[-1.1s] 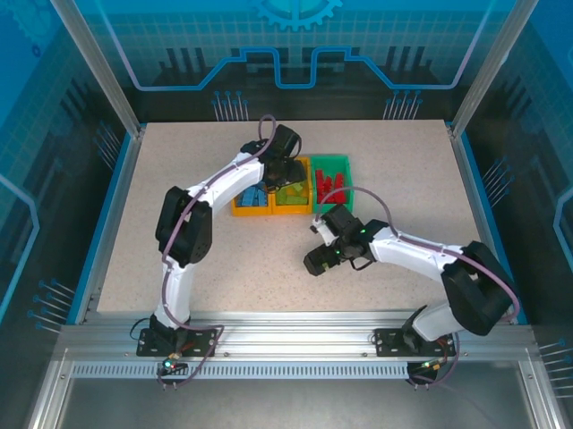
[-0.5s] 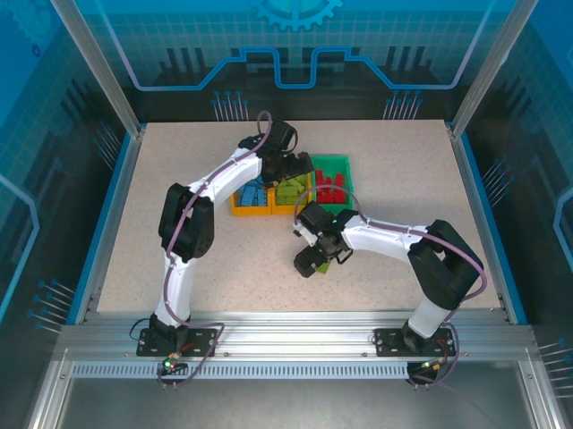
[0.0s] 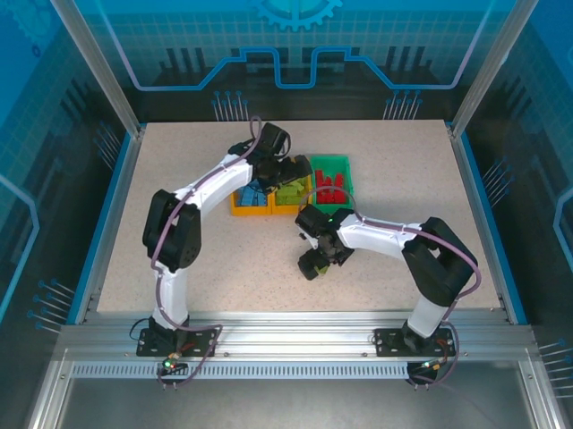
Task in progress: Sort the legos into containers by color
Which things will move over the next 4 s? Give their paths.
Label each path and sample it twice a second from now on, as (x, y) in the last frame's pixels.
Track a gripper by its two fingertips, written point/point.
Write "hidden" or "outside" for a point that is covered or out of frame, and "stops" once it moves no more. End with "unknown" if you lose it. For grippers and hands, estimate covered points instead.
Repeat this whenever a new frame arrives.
lime green lego brick: (323, 266) (323, 266) (323, 266) hidden hidden hidden (290, 180) stops
robot's left gripper: (279, 187)/(306, 174) (268, 204)/(294, 192) (254, 221)/(281, 209) (235, 252)/(262, 239) (221, 270)/(249, 256) (213, 267)/(242, 254) (181, 238)/(214, 229) (178, 219)/(211, 217) (180, 202)/(210, 200)
robot's right gripper: (311, 271)/(336, 255) (310, 268)/(336, 265) (318, 264)/(328, 264) (297, 220)/(305, 219) (288, 176)/(297, 177) (293, 183)/(322, 180) (379, 214)/(412, 212) (376, 204)/(407, 202) (375, 201)/(406, 199)

